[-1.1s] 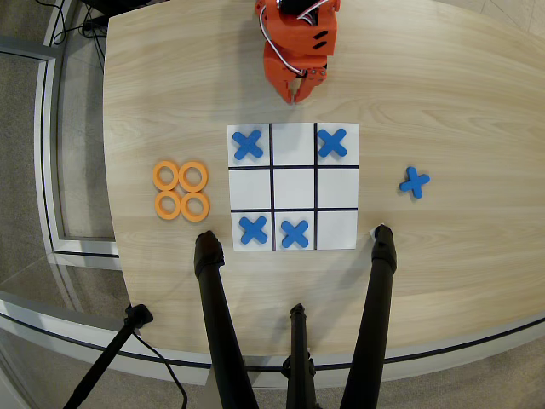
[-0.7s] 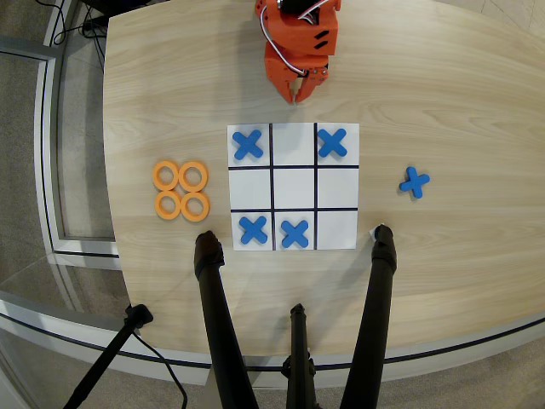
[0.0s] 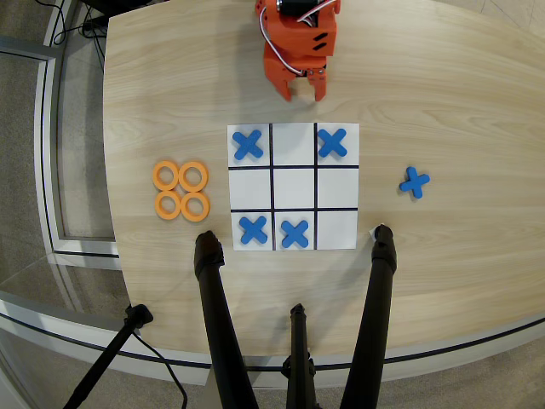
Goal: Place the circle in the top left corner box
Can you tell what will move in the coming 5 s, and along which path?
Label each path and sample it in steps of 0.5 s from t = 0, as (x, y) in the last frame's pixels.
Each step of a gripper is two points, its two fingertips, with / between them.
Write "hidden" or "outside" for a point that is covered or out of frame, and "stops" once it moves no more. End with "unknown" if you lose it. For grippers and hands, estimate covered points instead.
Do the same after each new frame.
gripper: (290, 94)/(312, 96) (258, 121)/(287, 130) (215, 163)/(241, 177) (200, 166)/(222, 181) (196, 175)/(217, 189) (198, 177)/(218, 191) (196, 173)/(215, 187) (197, 138)/(217, 152) (190, 106)/(208, 121) (190, 104)/(192, 106) (252, 176)/(256, 177)

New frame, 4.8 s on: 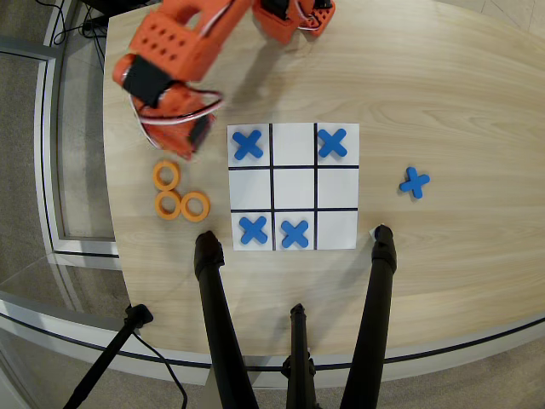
orange ring: hidden (331, 193) (336, 219) (334, 224) stops
gripper: (188, 139)/(191, 141) (340, 189)/(344, 188) (347, 217)/(350, 217) (342, 225)/(345, 225) (344, 227)/(347, 227) (346, 226)/(349, 227) (346, 227)/(354, 228) (320, 250)/(333, 251) (298, 127)/(309, 127) (288, 102)/(288, 102) (212, 31)/(212, 32)

